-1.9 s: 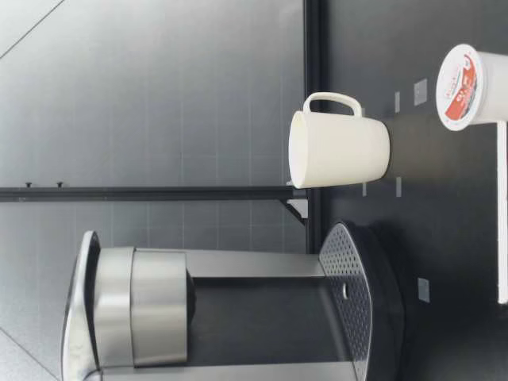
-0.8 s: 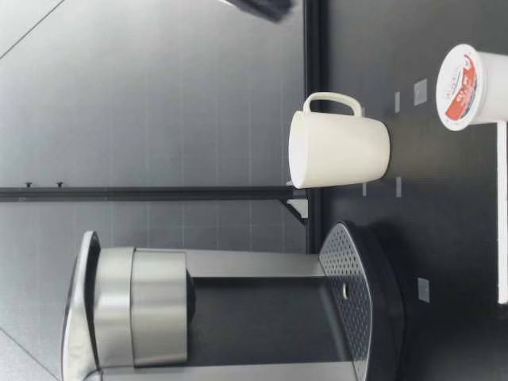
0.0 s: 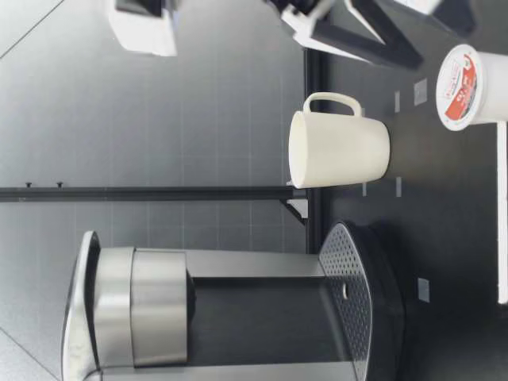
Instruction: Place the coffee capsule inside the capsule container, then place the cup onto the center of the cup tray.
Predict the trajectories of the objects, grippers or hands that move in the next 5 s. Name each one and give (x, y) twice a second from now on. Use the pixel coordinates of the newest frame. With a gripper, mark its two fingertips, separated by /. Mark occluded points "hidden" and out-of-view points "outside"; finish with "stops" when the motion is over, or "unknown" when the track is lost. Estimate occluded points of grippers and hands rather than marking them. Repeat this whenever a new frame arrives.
white coffee capsule with red label: (479, 87) (479, 87) (479, 87) (480, 87) (390, 106) (351, 92) (350, 84) (348, 84) (348, 85) (338, 84) (274, 101)
silver coffee machine lid with handle: (97, 308) (97, 308) (97, 308) (97, 308) (97, 308) (97, 308) (97, 308) (97, 308) (97, 308) (78, 310) (58, 314)
robot's left gripper: outside outside outside outside outside (134, 336)/(137, 337) (88, 298)/(99, 297) (91, 287)/(101, 286) (92, 296)/(102, 296) (32, 320)/(42, 317) outside
robot's right gripper: (465, 16)/(396, 61) (489, 34)/(414, 75) (495, 57)/(418, 92) (487, 75)/(432, 98) (371, 93)/(341, 109) (311, 79)/(298, 93) (318, 72)/(304, 87) (318, 71)/(304, 86) (318, 71)/(304, 86) (303, 72)/(293, 87) (238, 82)/(240, 96)

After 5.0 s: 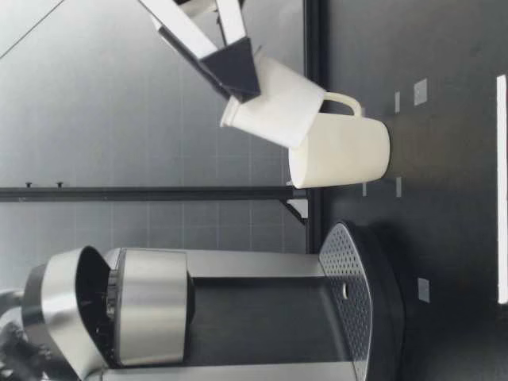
white coffee capsule with red label: (274, 101) (245, 117) (165, 148) (63, 195) (49, 228) (56, 249) (73, 259) (86, 267) (97, 271) (111, 278) (116, 281)
silver coffee machine lid with handle: (58, 314) (42, 320) stops
robot's right gripper: (238, 82)/(240, 96) (209, 98)/(219, 109) (166, 111)/(182, 121) (22, 189)/(37, 176) (21, 227)/(28, 207) (46, 251)/(48, 228) (61, 260)/(61, 237) (68, 270)/(66, 246) (81, 279)/(76, 247) (80, 280)/(74, 246) (39, 233)/(43, 202)

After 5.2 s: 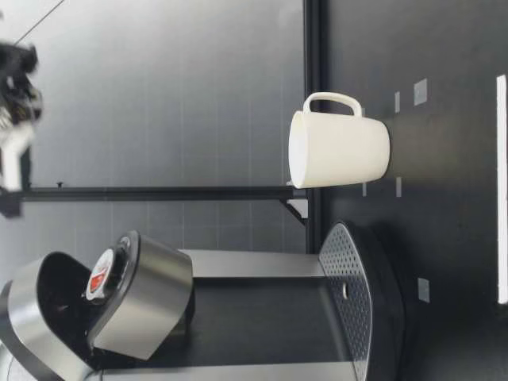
silver coffee machine lid with handle: (41, 321) (44, 319) (70, 312) (83, 310) (96, 308) stops
robot's left gripper: outside outside outside (27, 339)/(25, 336) (42, 313)/(40, 310) (42, 316)/(41, 312) (95, 370)/(95, 367) outside outside outside outside
robot's right gripper: (6, 203)/(18, 177) outside outside outside outside (68, 81)/(71, 75) (159, 57)/(156, 67) (207, 60)/(204, 77) (268, 71)/(260, 82) (294, 90)/(284, 99) (316, 95)/(306, 104)

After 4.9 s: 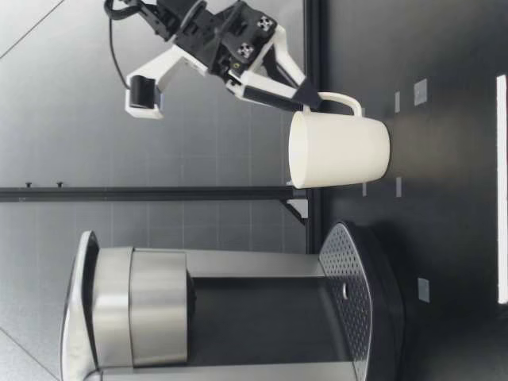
white cup with handle: (338, 145) (338, 145) (336, 146) (283, 194) (293, 243) (298, 270) (305, 281) stops
robot's left gripper: outside outside outside outside outside outside outside outside outside outside (25, 328)/(25, 325)
robot's right gripper: (311, 96)/(301, 104) (326, 100)/(317, 107) (319, 103)/(317, 104) (271, 153)/(269, 154) (276, 211)/(274, 211) (285, 228)/(283, 227) (290, 237)/(288, 237) (293, 238)/(286, 236) (281, 213)/(272, 210) (238, 152)/(232, 148) (243, 142)/(239, 140)

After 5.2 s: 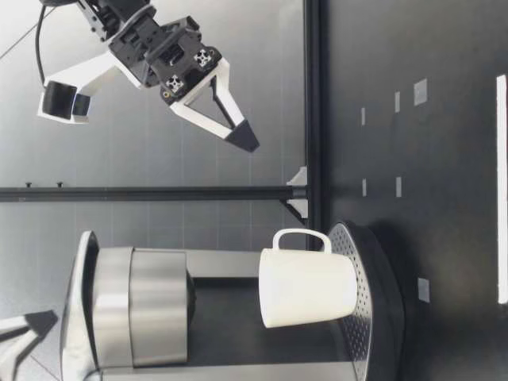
robot's left gripper: (49, 324)/(49, 322) (61, 318)/(61, 316) (72, 319)/(72, 317) (81, 320)/(81, 317) (60, 321)/(60, 319) (62, 297)/(62, 295) (59, 294)/(58, 292) (71, 300)/(71, 298) (66, 294)/(66, 291) outside outside
robot's right gripper: (247, 140)/(242, 138) (250, 138)/(245, 136) (253, 138)/(248, 136) (258, 138)/(252, 136) (260, 138)/(254, 136) (257, 140)/(252, 137) (257, 140)/(252, 138) (258, 139)/(254, 137) (258, 139)/(253, 137) (217, 145)/(220, 143) (142, 120)/(155, 123)

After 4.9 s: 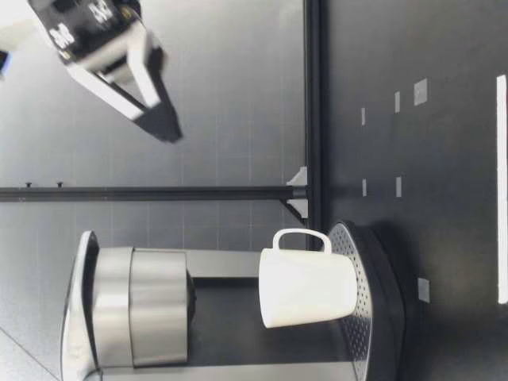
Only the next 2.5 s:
robot's right gripper: (160, 128)/(172, 131) (19, 66)/(43, 74) outside/(7, 62) outside/(15, 67) (7, 58)/(31, 64) (10, 59)/(34, 65)

